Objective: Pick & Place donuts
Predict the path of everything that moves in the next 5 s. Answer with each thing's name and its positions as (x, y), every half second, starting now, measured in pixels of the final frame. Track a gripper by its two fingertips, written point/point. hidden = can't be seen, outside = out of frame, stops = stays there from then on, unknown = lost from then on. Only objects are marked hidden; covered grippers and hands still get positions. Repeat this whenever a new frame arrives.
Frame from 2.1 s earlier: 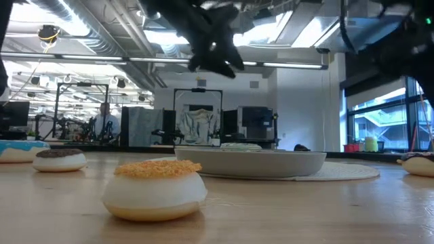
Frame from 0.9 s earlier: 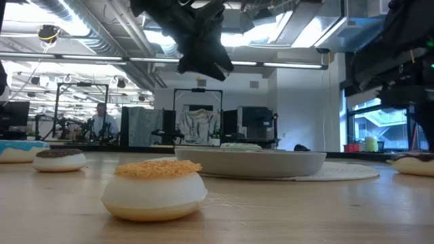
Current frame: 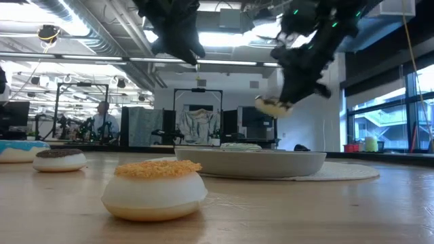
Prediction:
chocolate glazed sprinkle donut: (273, 107) (263, 136) (261, 140) stops
blue iced donut: (18, 151) (18, 151) (18, 151) (18, 151) (18, 151) (18, 151) (18, 151) (18, 151) (19, 150) (97, 116) (188, 102)
robot's left gripper: (196, 64)/(204, 57) (180, 74)/(187, 70) (180, 74)/(187, 70) (169, 80)/(175, 76) (94, 87)/(99, 88) (31, 112)/(38, 118) (25, 133)/(30, 138) (10, 149)/(16, 154) (13, 151)/(15, 153) (92, 111)/(93, 112) (195, 88)/(196, 87)
robot's right gripper: (280, 106)/(283, 108) (267, 143)/(270, 144) (267, 144)/(271, 146) (264, 143)/(277, 148) (262, 110)/(274, 118) (260, 89)/(271, 99) stops

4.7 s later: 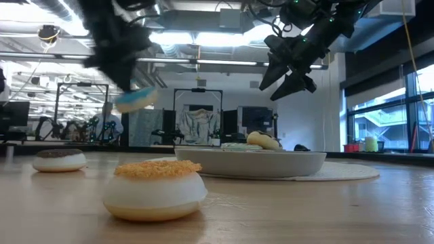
blue iced donut: (136, 100) (214, 104) (218, 138) stops
white donut with dark crumbs: (60, 160) (60, 160) (60, 160) (60, 160) (60, 160) (60, 160) (60, 160) (60, 160) (59, 160) (68, 154) (92, 140)
robot's left gripper: (129, 97)/(131, 97) (209, 103)/(210, 102) (212, 137)/(213, 136) (211, 137)/(213, 136) (211, 138)/(214, 136) (209, 129)/(217, 124) (162, 95)/(167, 86) (100, 109)/(104, 99) (74, 140)/(76, 135) (58, 169)/(59, 169) (96, 147)/(97, 146)

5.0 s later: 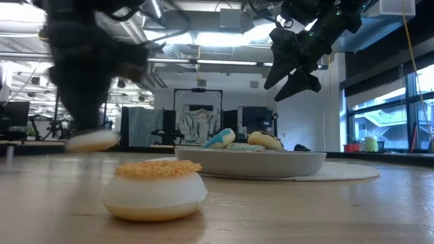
white donut with dark crumbs: (92, 140) (199, 100) (234, 128) (238, 139) (243, 144) (239, 146) (235, 149) (228, 157) stops
robot's left gripper: (96, 147)/(97, 146) (199, 104)/(200, 102) (233, 130)/(234, 130) (237, 142)/(239, 141) (243, 149)/(244, 148) (239, 149)/(241, 149) (234, 152)/(236, 152) (227, 154)/(233, 153) (227, 153)/(234, 150) (230, 137)/(237, 133) (230, 67)/(230, 54)
robot's right gripper: (266, 89)/(276, 100) (267, 90)/(277, 101) (285, 103)/(296, 112) (301, 105)/(312, 111) (301, 104)/(312, 111) (300, 104)/(312, 110) (300, 104)/(312, 110) (300, 104)/(312, 110) (300, 104)/(312, 110) (300, 104)/(312, 110) (295, 102)/(307, 108)

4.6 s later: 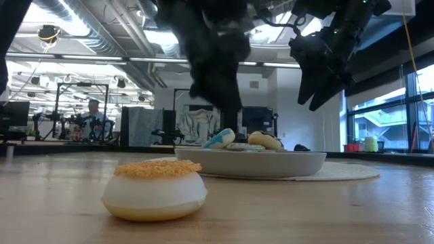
white donut with orange crumbs: (155, 190) (155, 190) (155, 190) (155, 190) (154, 191) (153, 193) (147, 193) (148, 188) (188, 168) (229, 147) (237, 149)
robot's left gripper: (232, 120)/(239, 114) (227, 61)/(225, 45) (209, 38)/(201, 13) (195, 41)/outside (165, 193)/(138, 199) (165, 194)/(139, 198) (153, 198)/(129, 203) (141, 199)/(134, 201) (231, 126)/(232, 124) (242, 144)/(244, 143) (245, 152)/(247, 152)

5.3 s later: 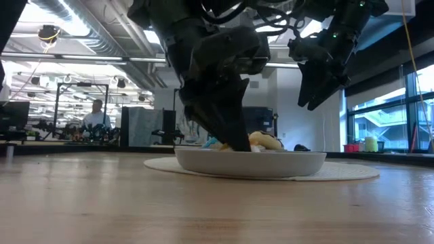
robot's left gripper: (246, 155)/(247, 155) (243, 156)/(248, 155) (241, 157)/(250, 154) (241, 159)/(251, 151) (243, 157)/(253, 152) (249, 154)/(259, 148) (247, 156)/(257, 151) (247, 151)/(257, 145) (235, 91)/(243, 82) outside outside
robot's right gripper: (300, 106)/(310, 110) (300, 106)/(310, 110) (300, 106)/(310, 110) (300, 106)/(310, 110) (298, 65)/(308, 78) (310, 45)/(313, 65) (320, 76)/(315, 92) (310, 67)/(304, 92) (311, 53)/(305, 81) (347, 6)/(327, 42) (371, 13)/(348, 43)

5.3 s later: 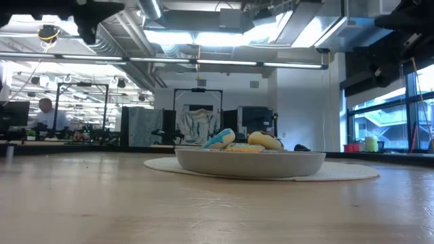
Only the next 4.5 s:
robot's left gripper: (126, 5)/outside (107, 14)/outside (116, 40)/(111, 27) (118, 46)/(114, 34) (120, 57)/(117, 47) stops
robot's right gripper: (374, 25)/(353, 51) (373, 28)/(354, 51) (361, 35)/(345, 55) (355, 40)/(340, 58) (354, 45)/(340, 62) (348, 55)/(336, 70) stops

